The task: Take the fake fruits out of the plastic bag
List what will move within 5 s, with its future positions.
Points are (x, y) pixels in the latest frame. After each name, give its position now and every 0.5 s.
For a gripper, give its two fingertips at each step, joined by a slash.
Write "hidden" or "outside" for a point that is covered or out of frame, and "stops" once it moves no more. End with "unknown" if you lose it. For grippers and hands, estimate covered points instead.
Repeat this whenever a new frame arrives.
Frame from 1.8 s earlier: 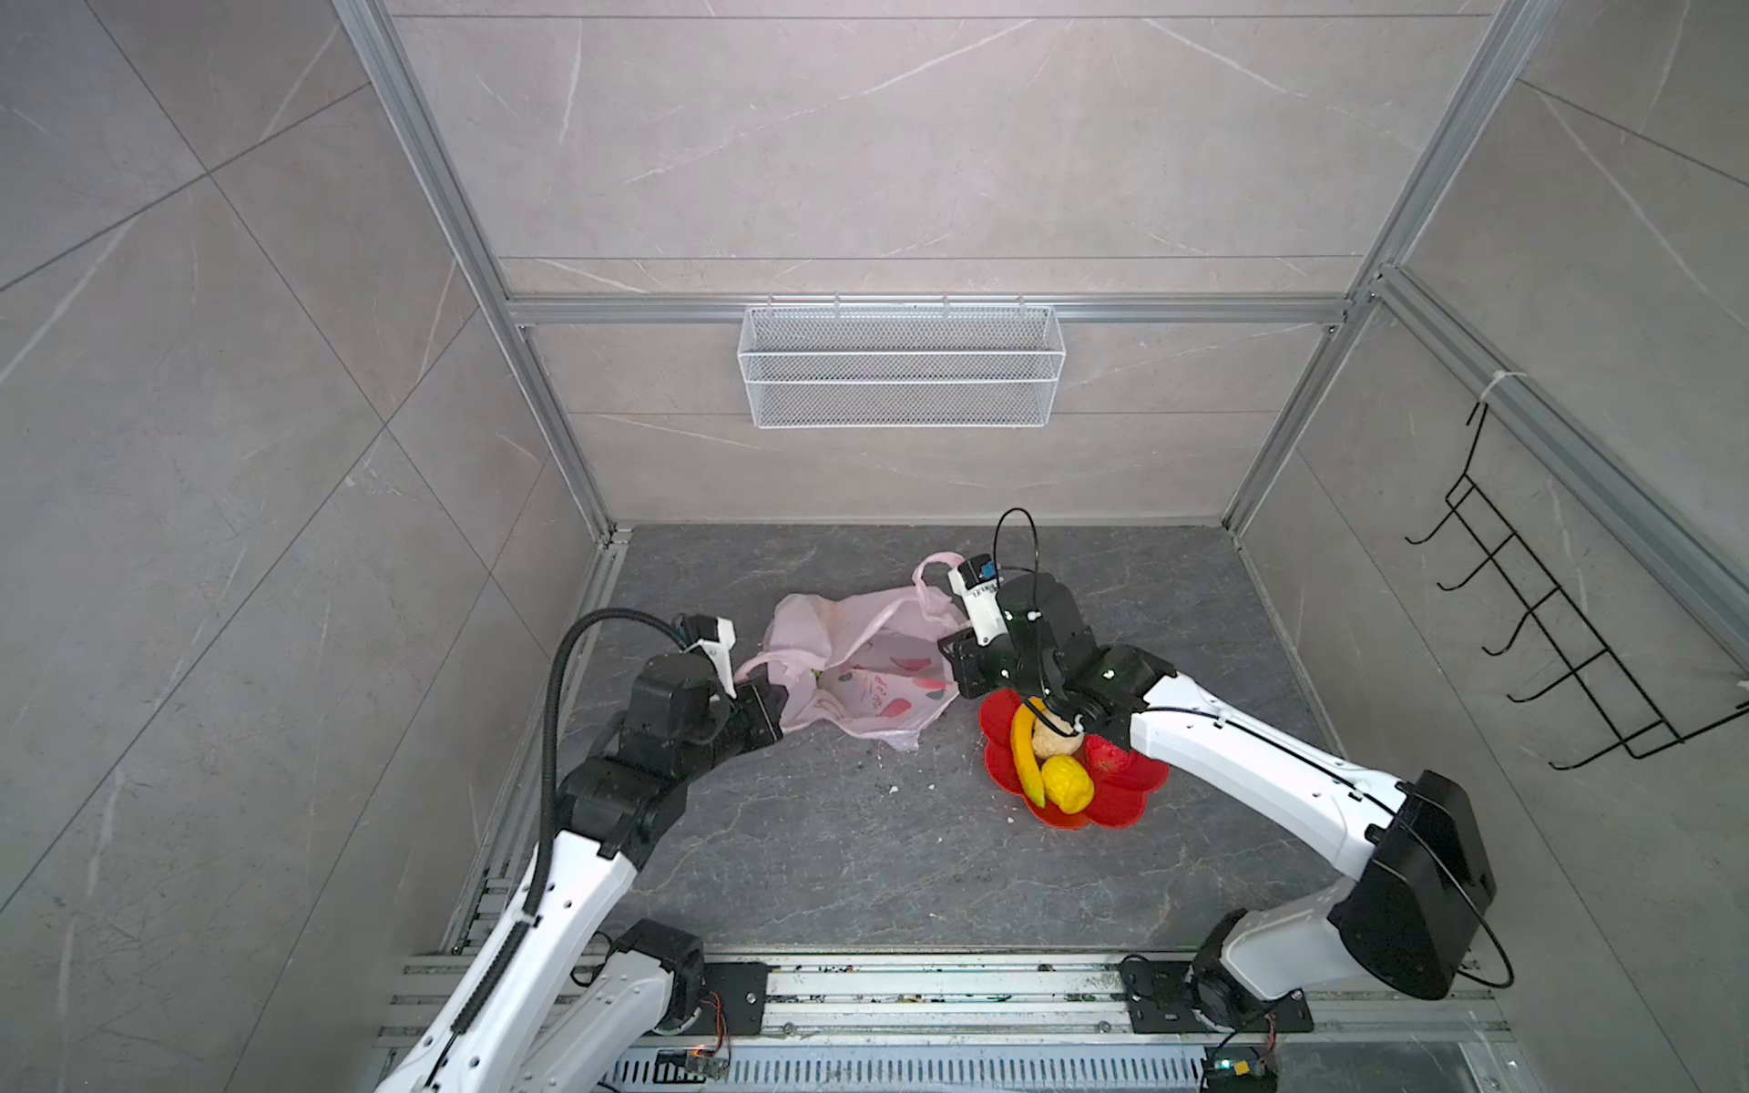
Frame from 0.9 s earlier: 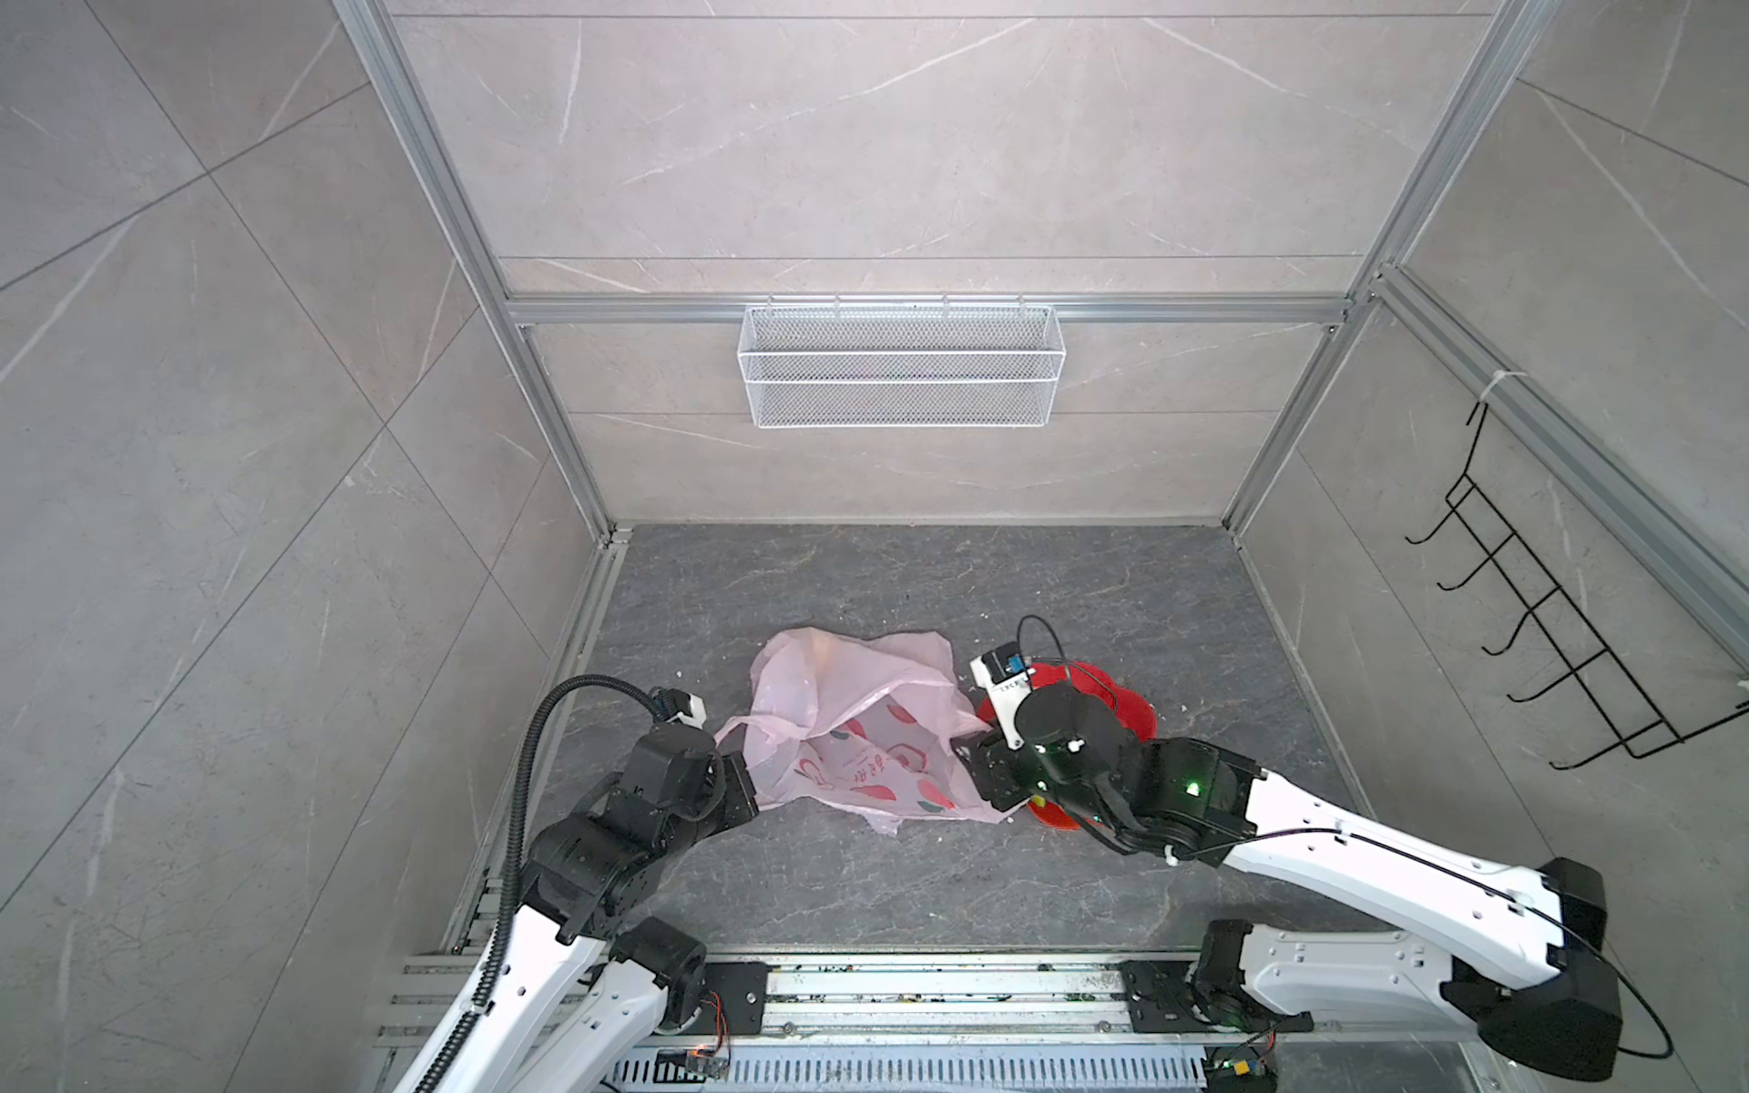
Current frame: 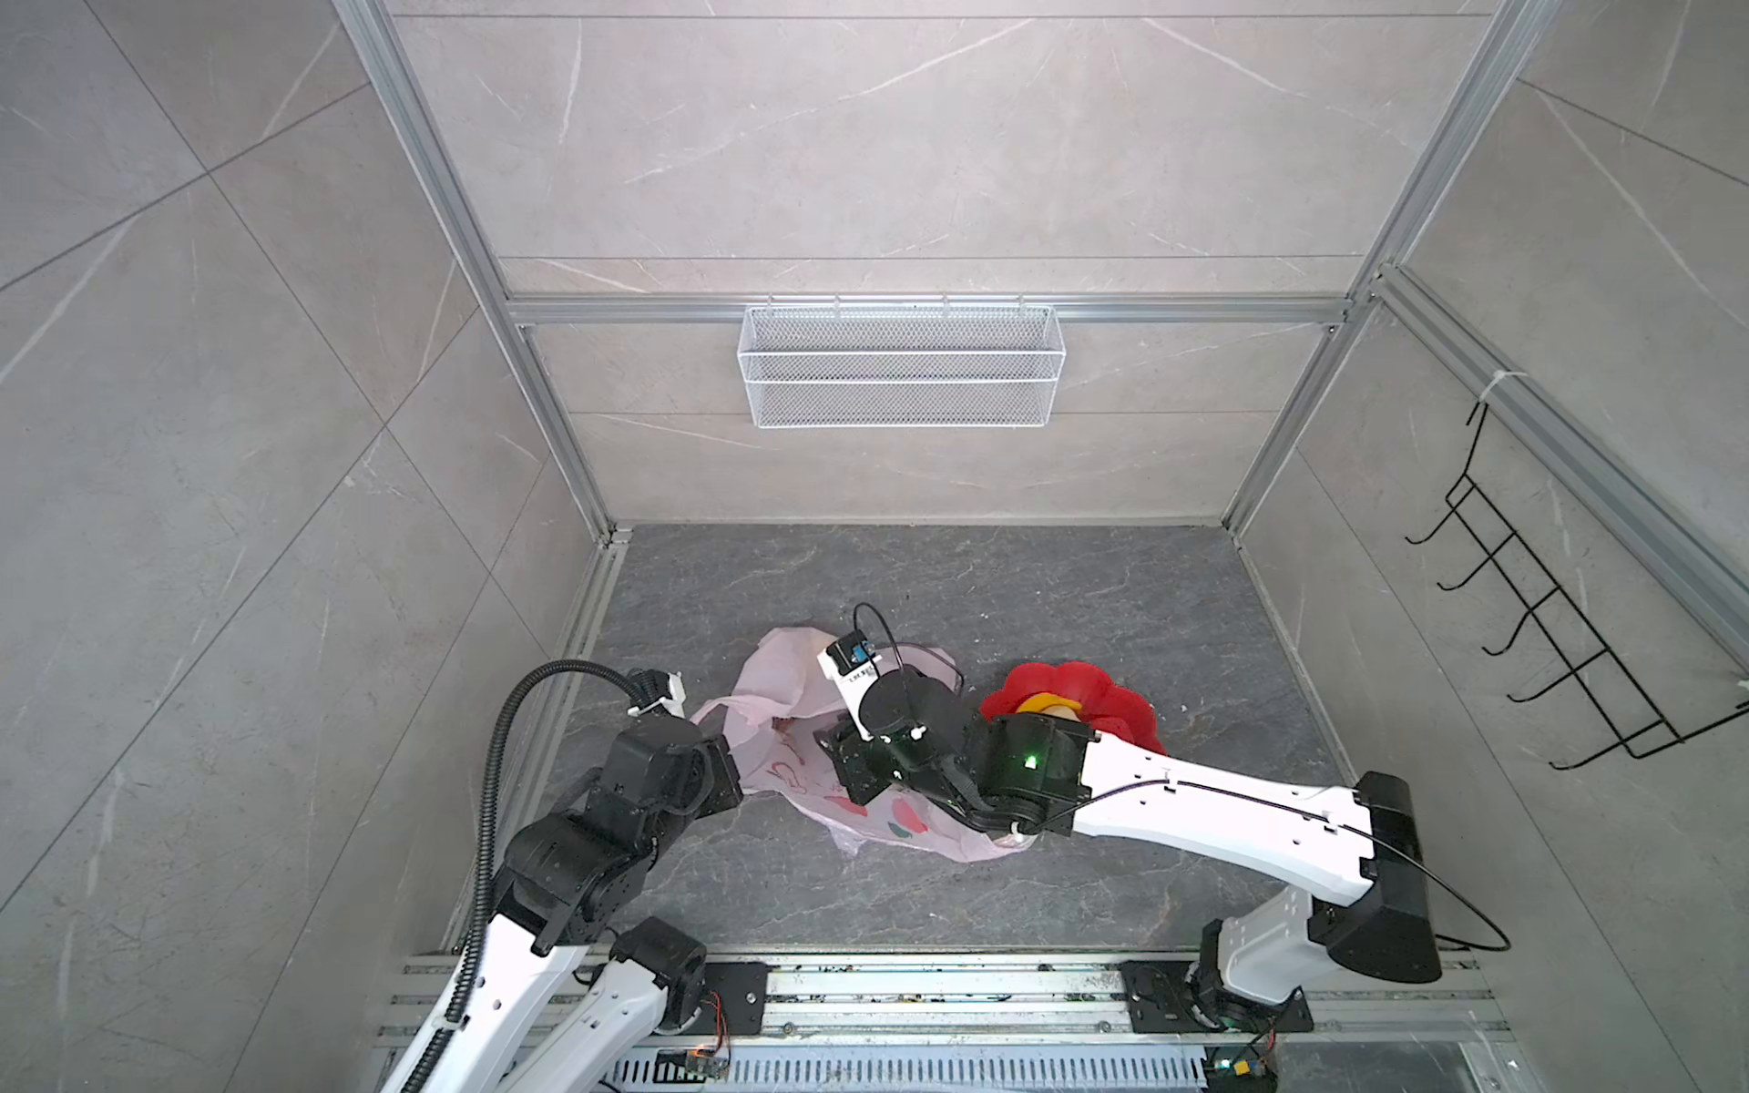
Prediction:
pink plastic bag: (858, 741) (858, 741) (861, 743) (853, 727) (847, 721) (841, 715) (835, 710) (835, 705) (842, 705) (840, 707) (834, 723)
beige fake fruit: hidden hidden hidden (803, 650) (800, 651) (795, 654) (789, 657) (778, 657) (773, 669) (773, 678) hidden
robot's left gripper: (720, 752)/(722, 751) (718, 751)/(720, 751) (719, 771)/(721, 771) (728, 781)/(729, 780) (729, 778)/(731, 778) (736, 778)/(738, 777) (746, 765)/(748, 765) (760, 714)/(762, 714) (763, 698)/(765, 697) (758, 678)/(760, 678) (752, 720)/(753, 720)
robot's right gripper: (815, 738)/(838, 721) (812, 781)/(827, 772) (784, 727)/(817, 720) (767, 714)/(811, 713) (775, 691)/(818, 697) (778, 686)/(812, 689) (767, 690)/(805, 693) (764, 713)/(802, 708) (775, 731)/(814, 716) (805, 756)/(817, 747) (757, 726)/(772, 716)

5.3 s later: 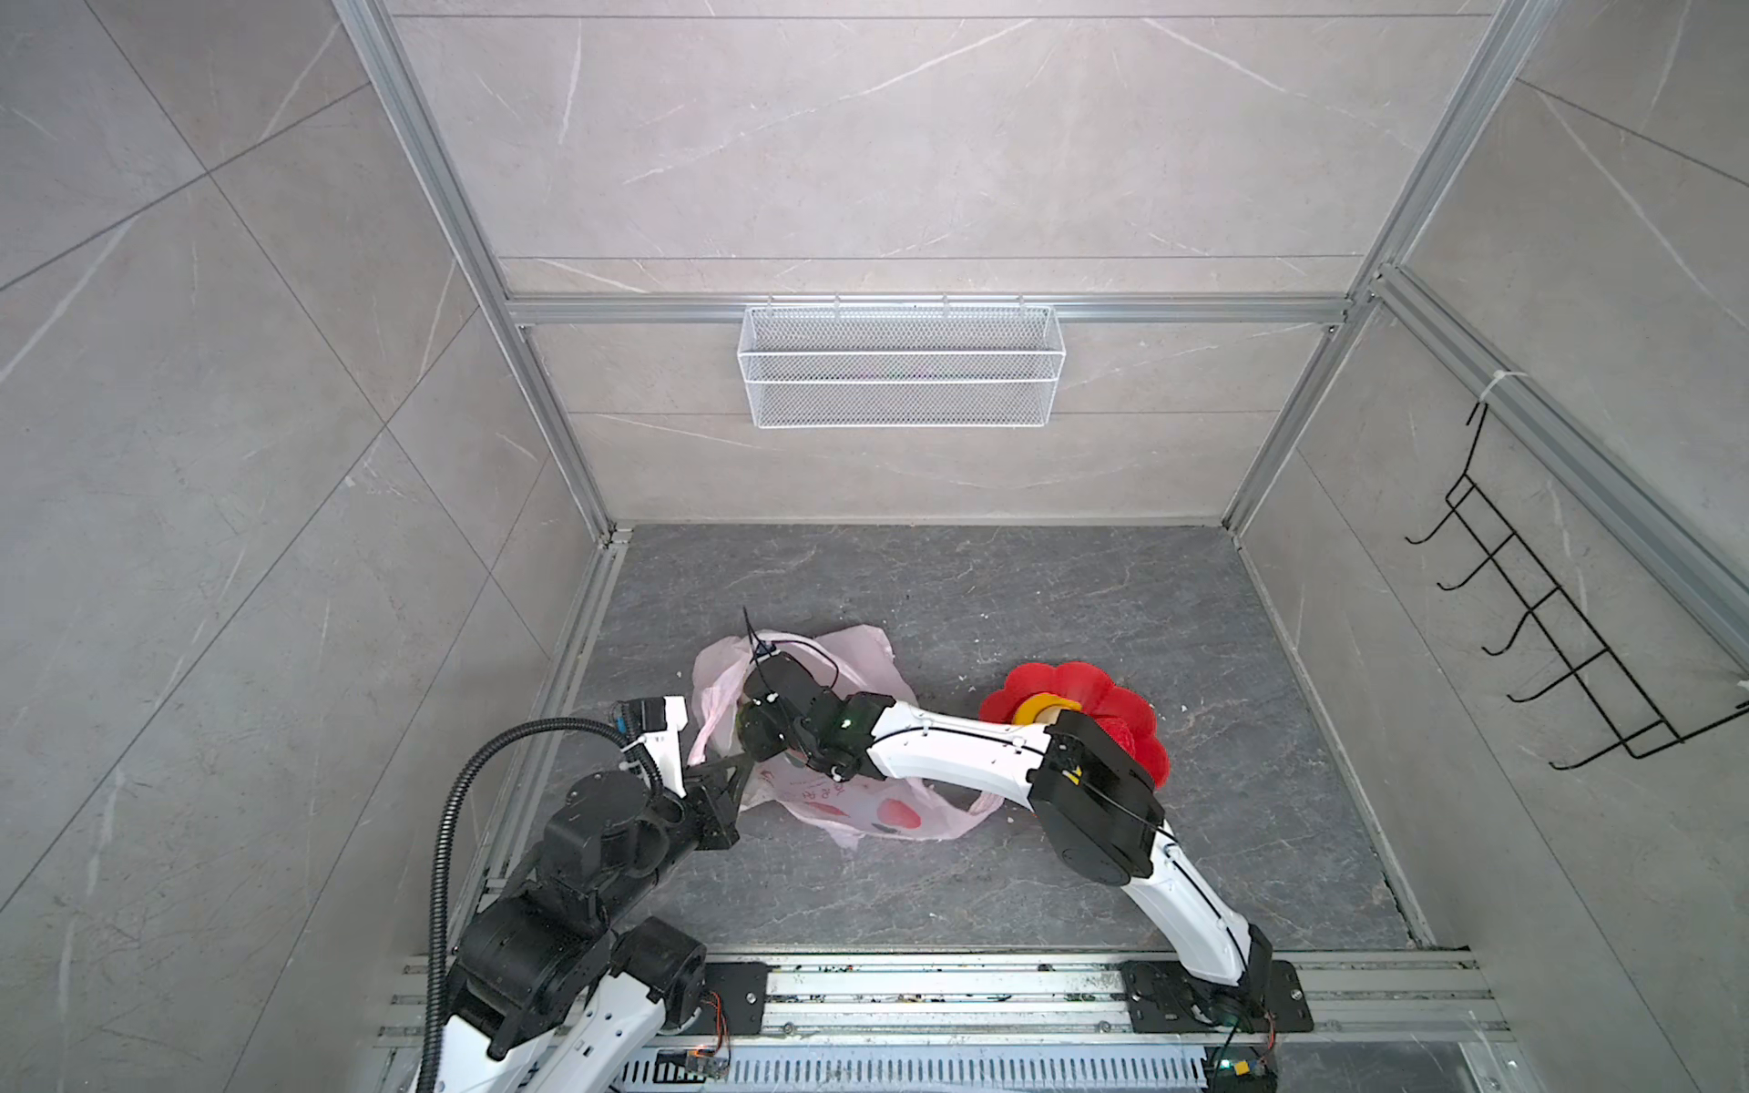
pink plastic bag: (831, 732) (818, 717) (812, 719) (806, 713) (815, 713) (824, 704) (831, 693) (839, 684) stops
robot's left gripper: (751, 760)/(753, 760) (741, 798)/(742, 798) (746, 805)/(747, 805) (745, 807)/(746, 806) (739, 798)/(740, 798) (740, 766)/(742, 765) (761, 712)/(763, 711) stops
robot's right gripper: (744, 715)/(760, 707) (728, 706)/(772, 692) (716, 697)/(768, 685) (733, 698)/(777, 689) (756, 701)/(782, 695) (775, 704)/(802, 695) (839, 723)/(868, 711) (995, 716)/(1028, 710) (1077, 695)/(1109, 698) (1071, 680)/(1101, 682) (1070, 686)/(1099, 687)

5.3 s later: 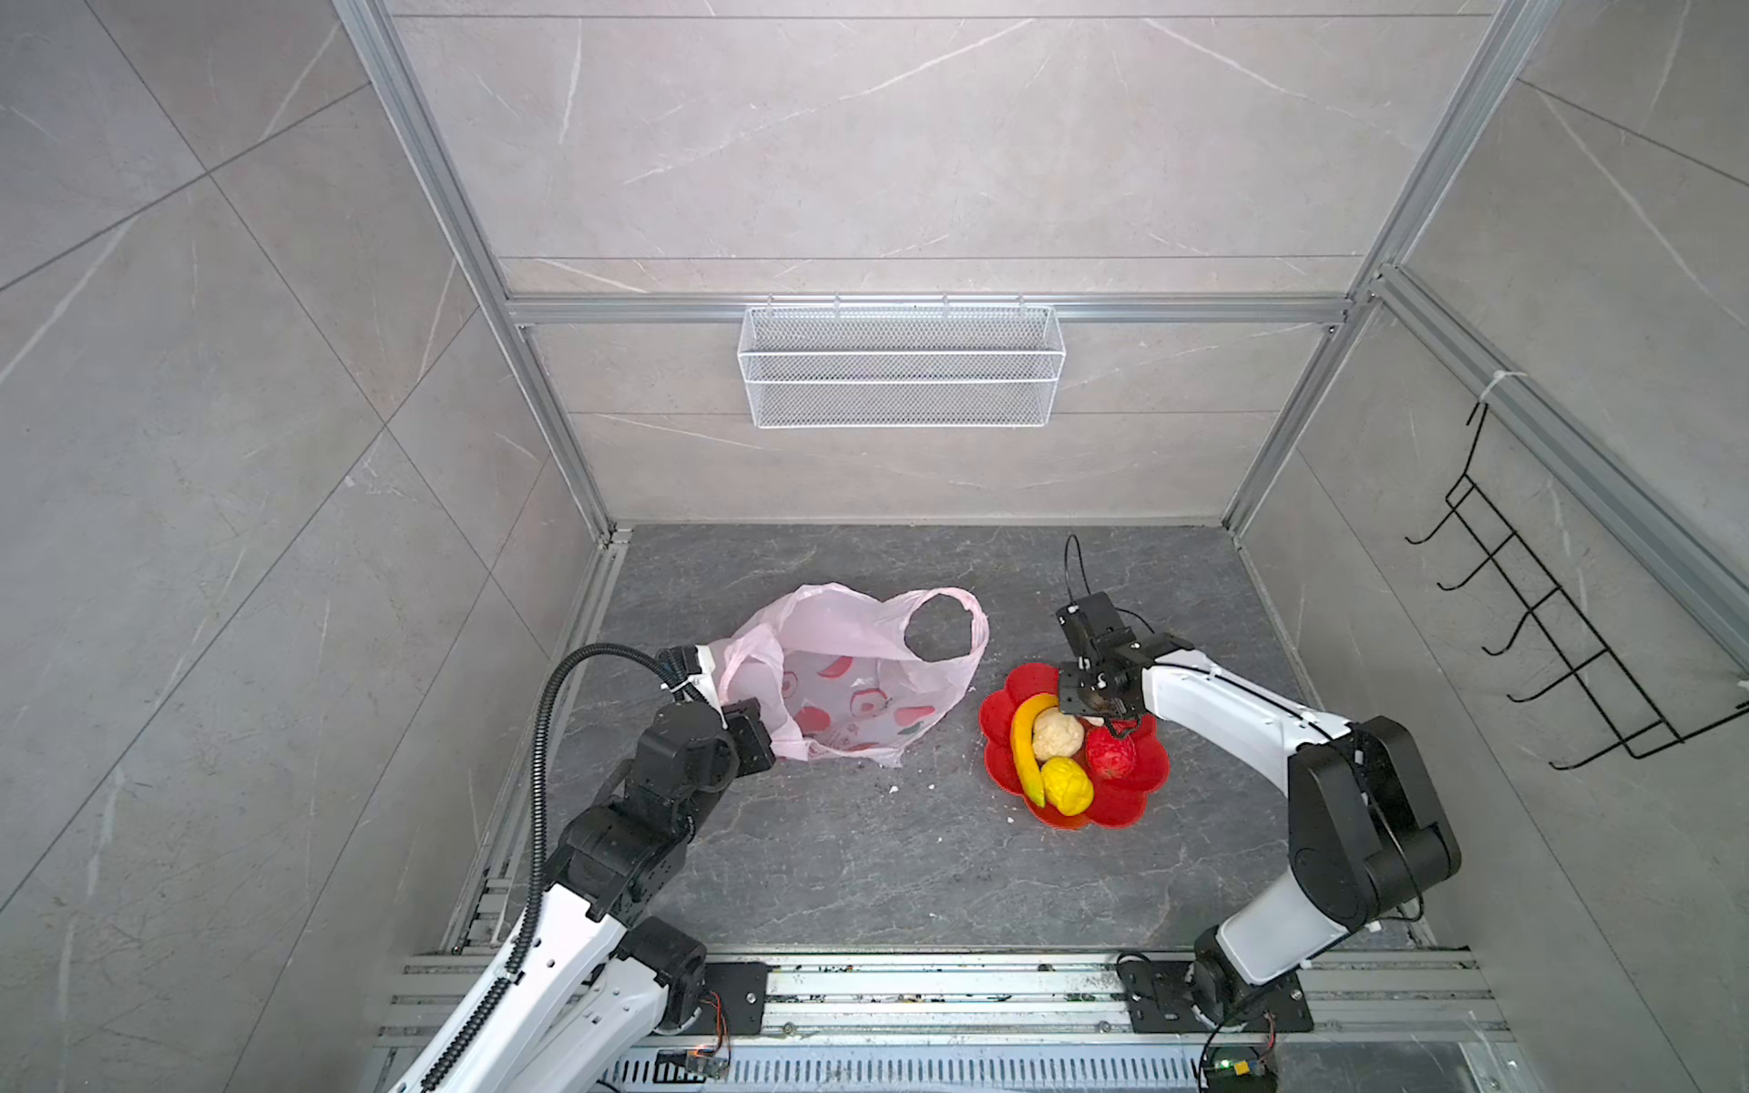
pink plastic bag: (847, 675) (843, 675) (820, 699) (811, 731) (805, 739) (795, 726) (804, 721) (813, 717) (830, 715) (852, 726) (832, 741)
green fake fruit: hidden hidden hidden hidden (726, 736) (715, 740) (740, 738) (766, 736) (789, 736) (792, 746) (761, 762)
robot's left gripper: (754, 704)/(756, 703) (753, 707)/(755, 706) (728, 751)/(729, 750) (683, 790)/(685, 790) (675, 779)/(677, 779) (683, 791)/(685, 790) (765, 694)/(767, 694) (780, 681)/(781, 681) (807, 573)/(809, 573) (760, 661)/(762, 661) (706, 786)/(708, 785)
robot's right gripper: (1072, 695)/(1102, 697) (1067, 695)/(1113, 697) (946, 673)/(982, 660) (784, 742)/(814, 725) (744, 748)/(780, 734) (719, 742)/(761, 730) (741, 714)/(784, 709) (762, 702)/(806, 702) (785, 736)/(828, 735) (801, 713)/(847, 712) (768, 731)/(816, 719)

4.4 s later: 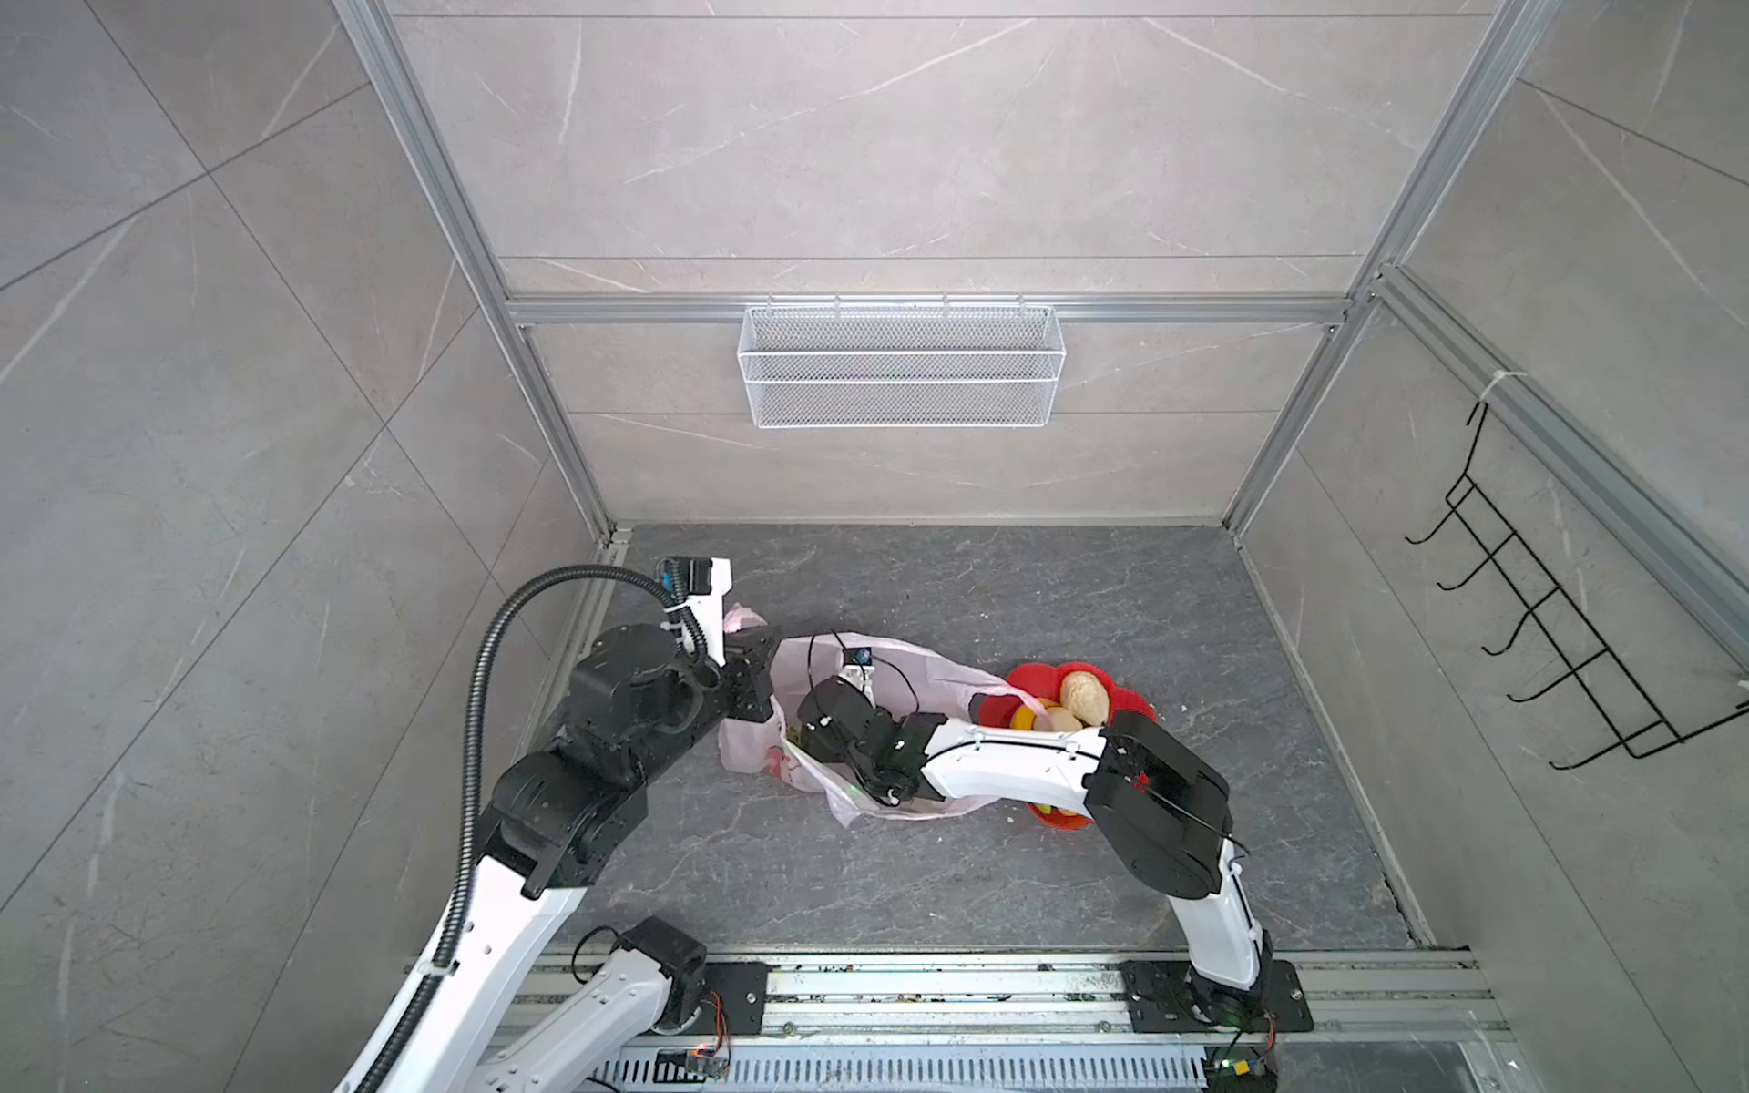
pink plastic bag: (858, 721) (834, 738) (828, 749) (820, 748) (811, 747) (802, 744) (796, 737) (784, 735) (786, 726) (811, 713) (824, 702)
green fake fruit: (803, 741) (760, 760) (765, 768) hidden hidden hidden hidden hidden hidden hidden hidden
robot's left gripper: (778, 631)/(780, 631) (710, 758)/(712, 758) (666, 827)/(668, 826) (656, 842)/(658, 841) (672, 840)/(674, 838) (681, 828)/(683, 827) (689, 819)/(691, 818) (693, 815)/(695, 814) (697, 801)/(699, 799) (727, 756)/(729, 755) (751, 713)/(753, 712)
robot's right gripper: (804, 718)/(849, 718) (776, 729)/(822, 719) (757, 746)/(806, 729) (745, 757)/(795, 738) (727, 761)/(779, 741) (717, 770)/(769, 749) (704, 775)/(754, 751) (690, 785)/(735, 757) (710, 776)/(740, 758) (794, 732)/(816, 725) (879, 705)/(905, 704)

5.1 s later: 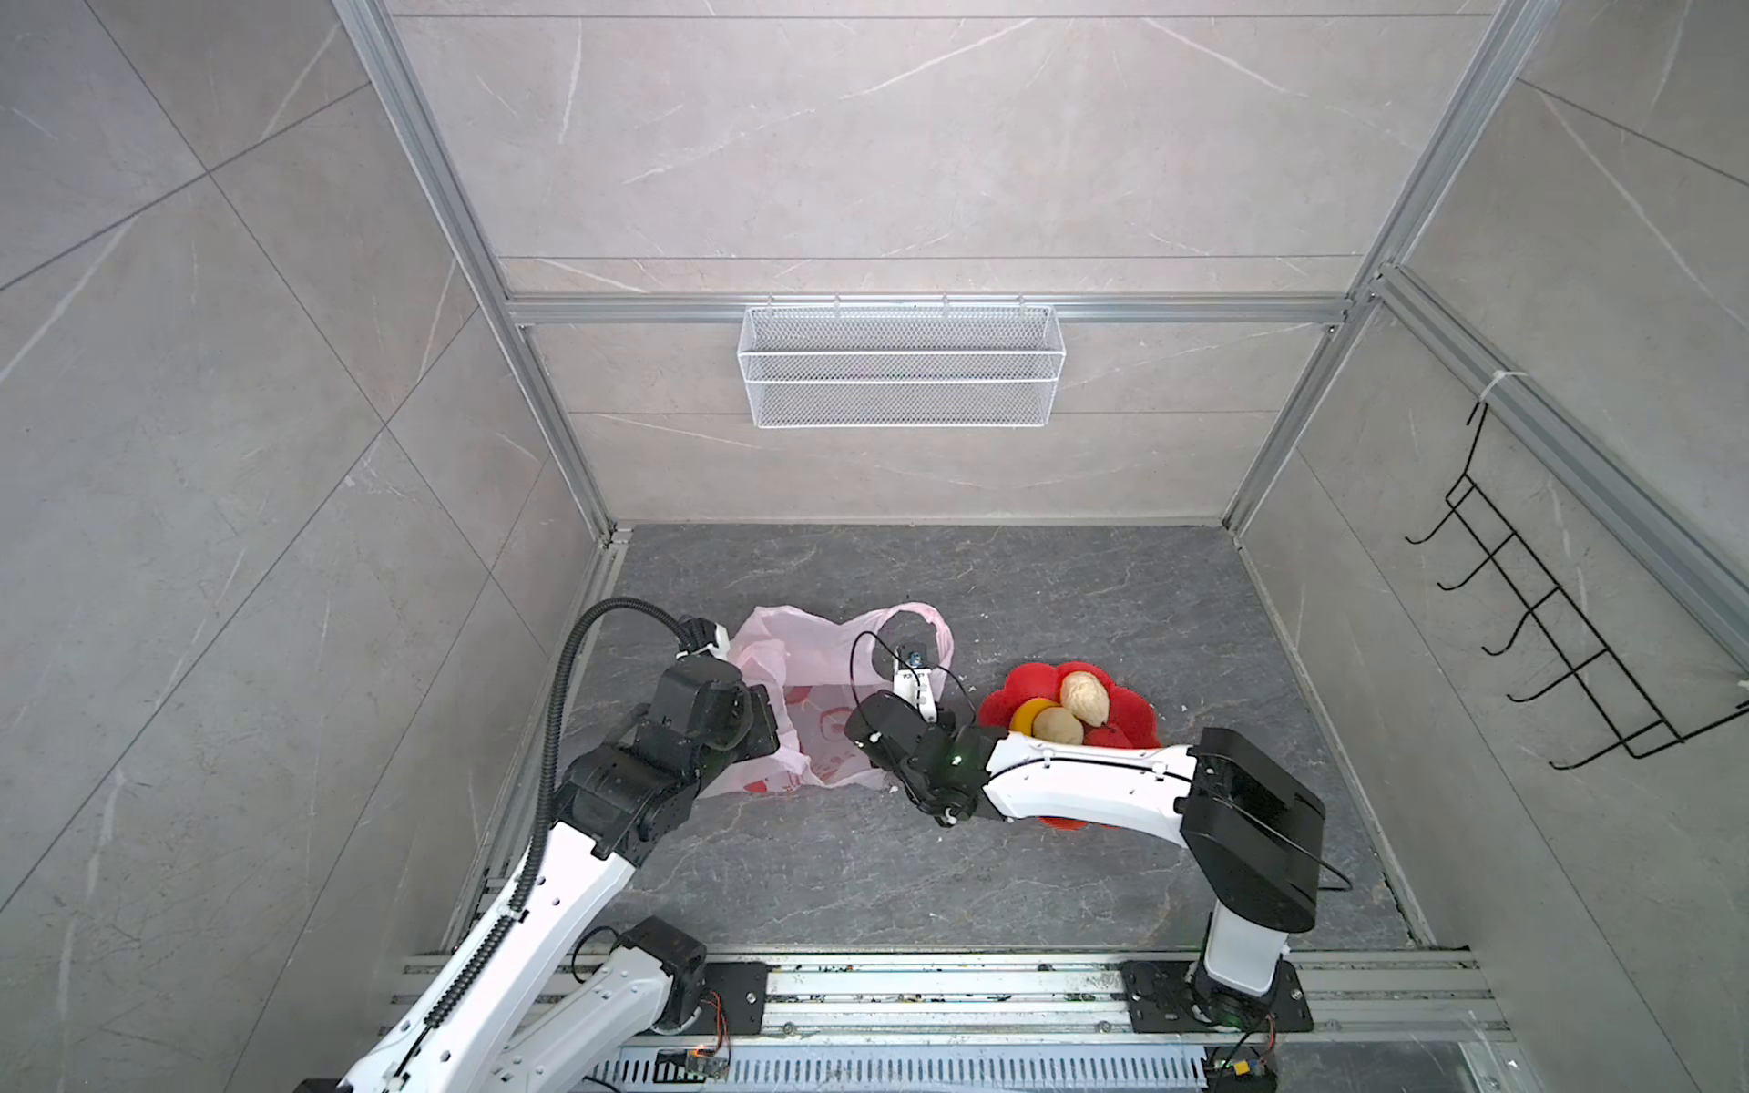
pink plastic bag: (825, 700) (807, 688) (801, 683) (798, 681) (800, 685) (798, 686) (816, 677) (839, 667) stops
robot's left gripper: (756, 704)/(758, 704) (738, 704)/(740, 704) (723, 729)/(725, 729) (723, 734)/(725, 733) (725, 735)/(726, 734) (723, 735)/(725, 735) (731, 725)/(733, 725) (746, 676)/(786, 668) (730, 719)/(804, 703) (751, 729)/(817, 715) (772, 722)/(774, 721)
robot's right gripper: (883, 709)/(913, 706) (861, 666)/(912, 654) (831, 667)/(876, 644) (834, 655)/(879, 628) (842, 633)/(888, 605) (834, 648)/(878, 622) (850, 629)/(854, 627) (883, 613)/(887, 612) stops

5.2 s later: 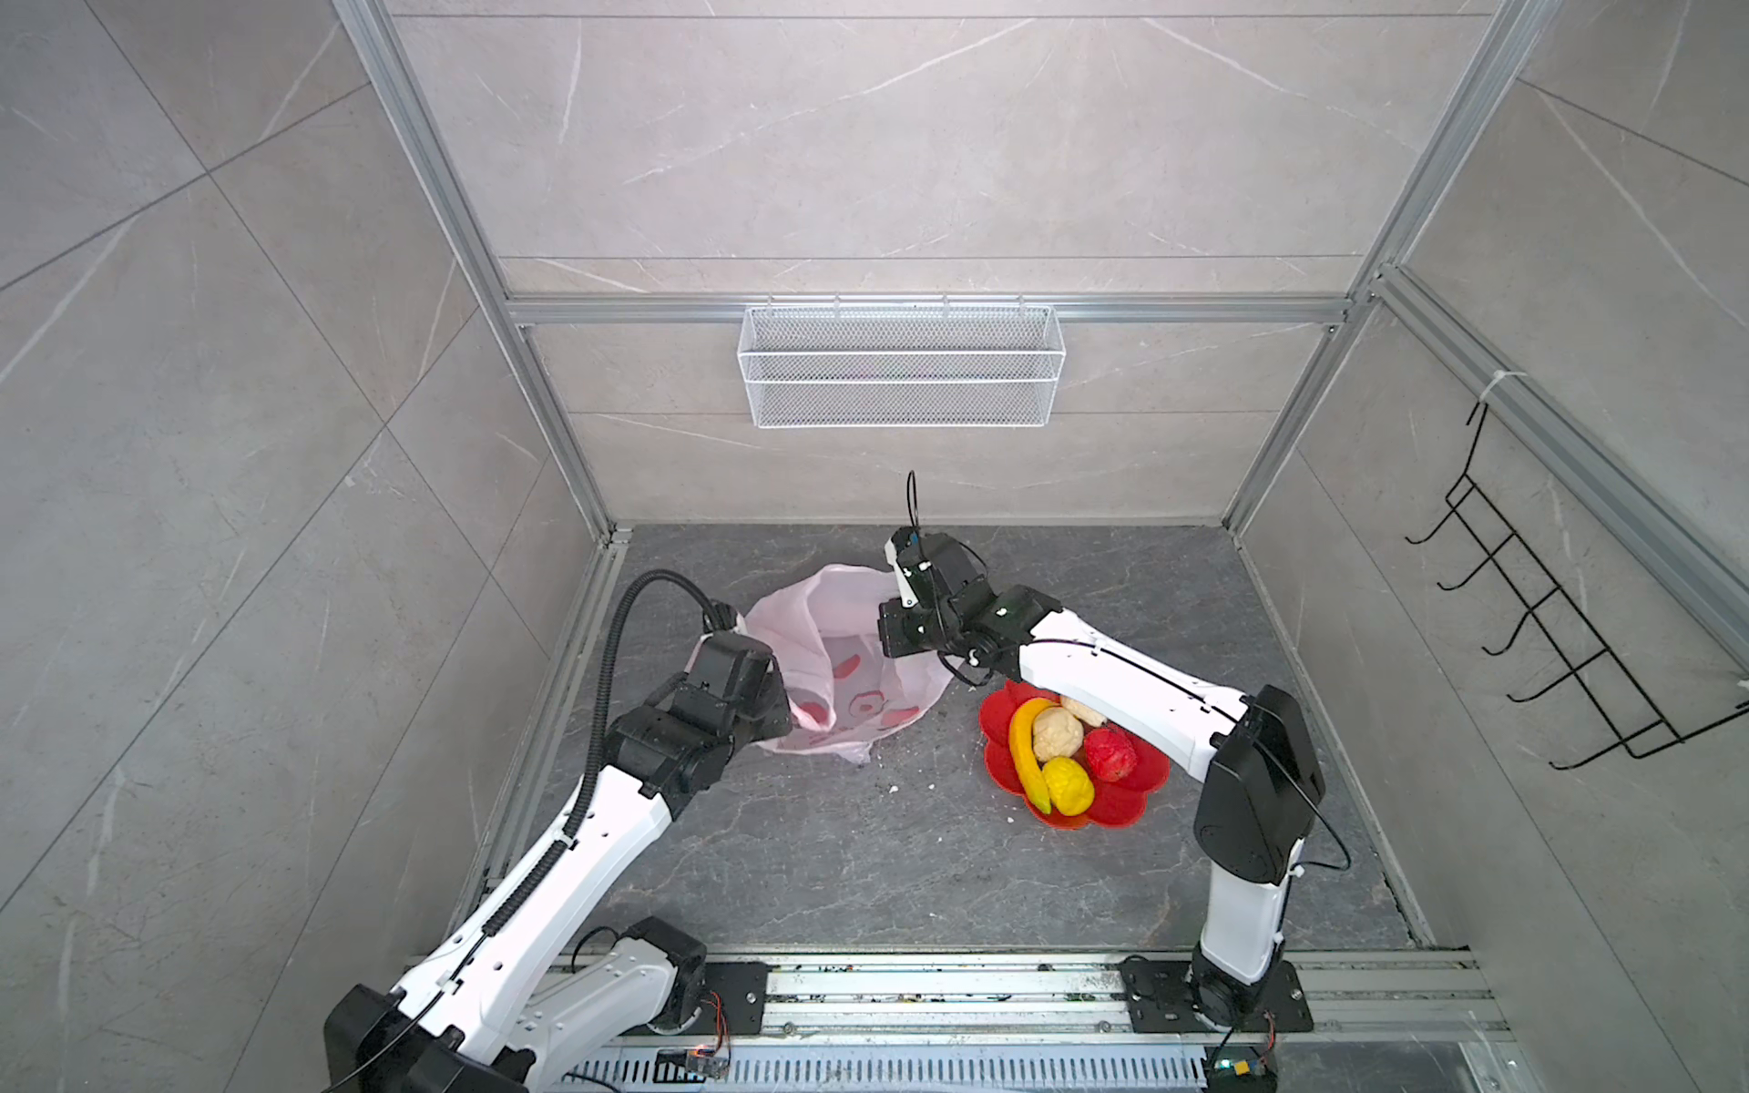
pink plastic bag: (842, 661) (842, 642) (825, 642) (835, 649) (853, 650) (861, 678) (854, 705) stops
robot's left gripper: (761, 695)/(763, 694) (772, 589)/(774, 589) (790, 608)/(792, 609) (763, 611)/(765, 611) (749, 591)/(751, 591) (762, 723)/(764, 722) (760, 752)/(761, 751) (758, 719)/(760, 718) (756, 727)/(757, 726) (755, 721)/(756, 721) (765, 739)/(766, 738)
robot's right gripper: (882, 622)/(887, 621) (896, 637)/(901, 637) (911, 614)/(916, 614) (927, 565)/(931, 563) (936, 533)/(939, 531) (942, 658)/(966, 649) (930, 721)/(969, 702) (873, 727)/(900, 712) (838, 714)/(861, 706) (832, 725)/(861, 714) (806, 706)/(851, 696)

